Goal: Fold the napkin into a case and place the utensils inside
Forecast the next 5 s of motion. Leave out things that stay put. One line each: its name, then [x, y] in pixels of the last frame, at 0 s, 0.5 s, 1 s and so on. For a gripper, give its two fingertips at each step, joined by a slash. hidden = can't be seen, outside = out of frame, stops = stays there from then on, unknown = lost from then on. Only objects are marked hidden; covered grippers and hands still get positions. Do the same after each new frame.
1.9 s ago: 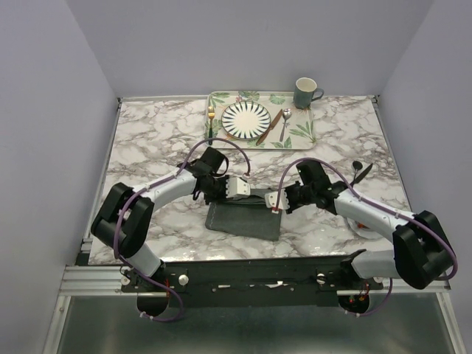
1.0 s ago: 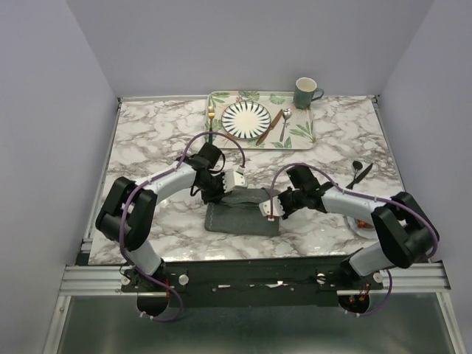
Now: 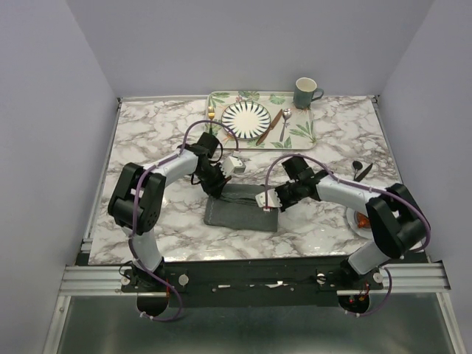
robot's left gripper: [219, 197]/[219, 197] [215, 190]/[215, 190] [214, 197]/[214, 197] [209, 187]/[212, 192] [232, 171]/[233, 171] [234, 181]/[235, 181] [231, 183]/[232, 182] [231, 183]/[231, 182] [231, 183]/[231, 182] [231, 183]/[231, 182] [227, 183]/[229, 181]
robot's right gripper: [275, 201]/[275, 201] [271, 192]/[271, 192] [272, 192]/[272, 192] [272, 193]/[272, 193] [272, 193]/[272, 193] [272, 193]/[272, 193] [281, 200]/[277, 193] [272, 164]/[273, 160] [271, 179]/[275, 179] [268, 185]/[270, 186] [269, 195]/[269, 195]

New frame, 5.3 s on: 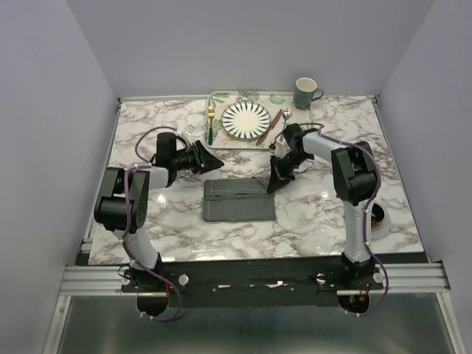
dark grey napkin: [239, 199] [239, 199] [239, 199] [240, 200] [240, 200] [240, 200] [237, 201] [230, 202] stops
robot's left gripper: [221, 165]/[224, 163] [260, 174]/[260, 174] [263, 180]/[263, 180] [262, 180]/[264, 179] [262, 180]/[265, 179] [248, 177]/[251, 174] [230, 187]/[234, 184] [218, 184]/[222, 182] [220, 186]/[225, 188] [230, 195]/[234, 197] [232, 194]/[236, 196]
robot's right gripper: [269, 192]/[269, 192] [270, 192]/[270, 192] [270, 192]/[270, 192] [275, 181]/[281, 181] [265, 186]/[268, 186] [271, 191]/[272, 192] [271, 193]/[272, 193] [273, 195]/[274, 196] [269, 174]/[274, 174] [255, 166]/[261, 167] [256, 178]/[259, 178]

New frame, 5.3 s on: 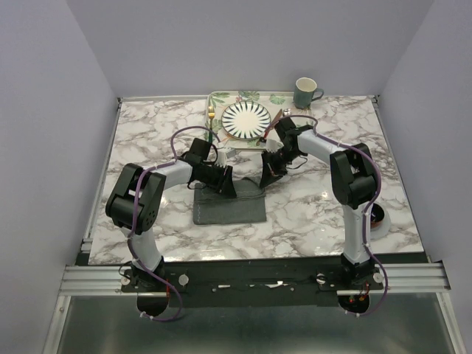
robot's left gripper: [232, 194]/[236, 196] [230, 191]/[237, 194] [215, 210]/[216, 226] [226, 214]/[225, 222] [232, 218]/[232, 218] [232, 212]/[232, 212] [231, 222]/[230, 230] [233, 223]/[233, 223] [235, 213]/[235, 213] [234, 196]/[234, 196] [231, 192]/[231, 192]

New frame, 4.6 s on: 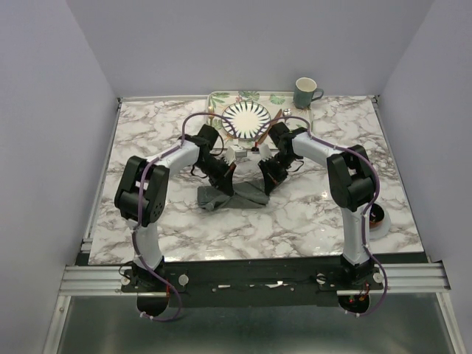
dark grey napkin: [233, 195] [232, 194] [233, 192] [234, 196] [236, 200] [236, 202] stops
robot's left gripper: [234, 195]/[234, 195] [231, 190]/[231, 190] [231, 188]/[231, 188] [230, 201]/[230, 201] [231, 201]/[231, 201] [231, 201]/[231, 201] [231, 201]/[231, 201] [231, 201]/[231, 201] [231, 200]/[231, 200] [208, 166]/[213, 167] [208, 202]/[213, 212]
robot's right gripper: [268, 193]/[268, 193] [268, 193]/[268, 193] [268, 192]/[268, 192] [271, 193]/[271, 193] [277, 181]/[280, 179] [268, 176]/[273, 172] [260, 188]/[266, 186] [261, 194]/[266, 193] [265, 199]/[265, 199] [265, 202]/[265, 202] [265, 203]/[265, 203]

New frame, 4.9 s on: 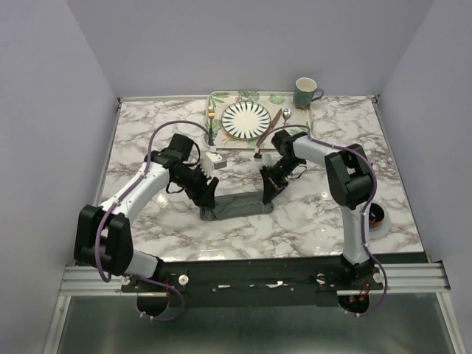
robot's left gripper: [208, 197]/[215, 206] [204, 206]/[205, 207] [202, 201]/[204, 203] [204, 194]/[204, 194] [204, 195]/[204, 195] [187, 163]/[203, 174] [211, 179]/[224, 182] [223, 198]/[225, 197] [224, 194]/[226, 193] [243, 200]/[245, 200] [248, 177]/[253, 184]

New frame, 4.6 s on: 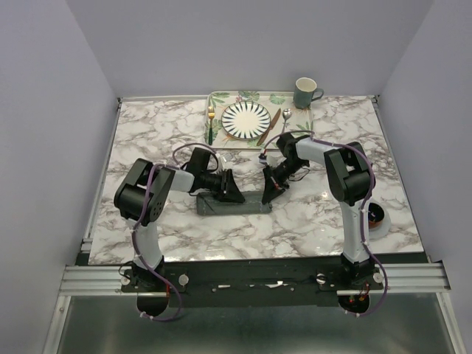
robot's left gripper: [242, 201]/[245, 199] [250, 175]/[254, 184] [253, 191]/[255, 200] [257, 194]/[258, 199] [258, 197]/[258, 197] [256, 199]/[256, 199] [250, 209]/[250, 209] [248, 207]/[248, 207] [249, 205]/[249, 205] [248, 204]/[248, 204] [249, 201]/[249, 201]
robot's right gripper: [264, 203]/[264, 203] [263, 203]/[263, 203] [263, 203]/[263, 203] [263, 202]/[263, 202] [263, 202]/[263, 202] [261, 201]/[264, 202] [261, 201]/[263, 202] [264, 192]/[265, 192] [259, 194]/[262, 192] [260, 194]/[263, 191] [261, 190]/[261, 190]

